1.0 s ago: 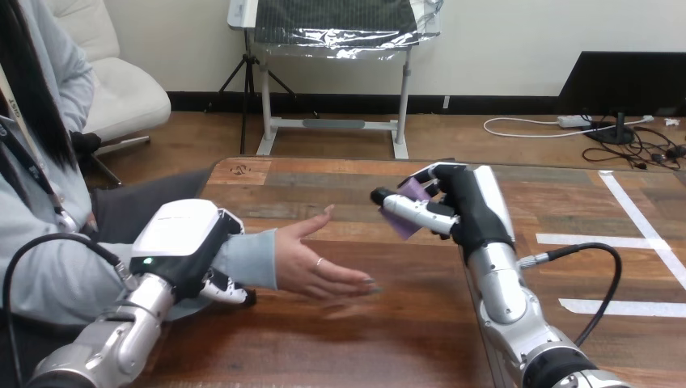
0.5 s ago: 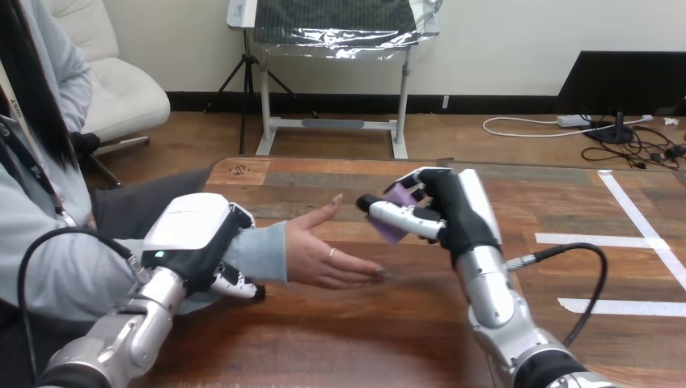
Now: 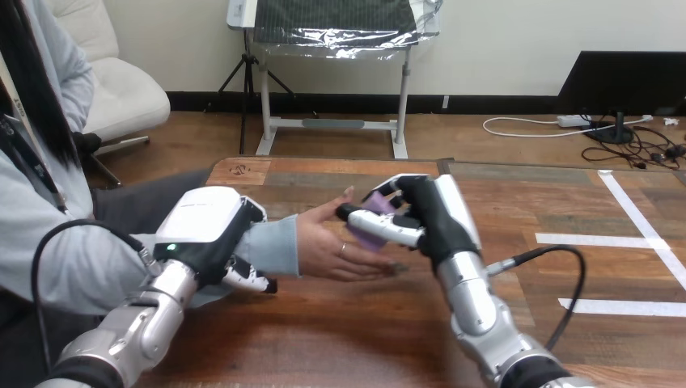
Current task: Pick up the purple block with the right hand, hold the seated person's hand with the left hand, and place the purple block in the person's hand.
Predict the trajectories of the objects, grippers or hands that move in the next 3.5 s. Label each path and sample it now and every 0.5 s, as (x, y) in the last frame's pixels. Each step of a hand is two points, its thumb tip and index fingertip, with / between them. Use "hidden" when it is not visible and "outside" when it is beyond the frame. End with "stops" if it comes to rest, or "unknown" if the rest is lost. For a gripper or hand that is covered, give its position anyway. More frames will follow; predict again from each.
purple block: (372, 222) (365, 222) (359, 222) (355, 220) (353, 216) (357, 215) (361, 213) (364, 212)
left robot hand: (274, 286)/(264, 224) (278, 285)/(268, 223) (282, 284)/(272, 221) (285, 282)/(274, 219) (289, 279)/(277, 216) (295, 275)/(282, 207) (301, 270)/(287, 199) (305, 267)/(292, 192)
right robot hand: (339, 211)/(362, 201) (332, 213)/(359, 200) (324, 215)/(355, 199) (321, 213)/(353, 196) (321, 210)/(354, 192) (324, 209)/(358, 190) (327, 208)/(363, 189) (329, 207)/(367, 188)
person's hand: (352, 190)/(400, 266) (354, 191)/(393, 260) (356, 192)/(386, 253) (356, 191)/(381, 249) stops

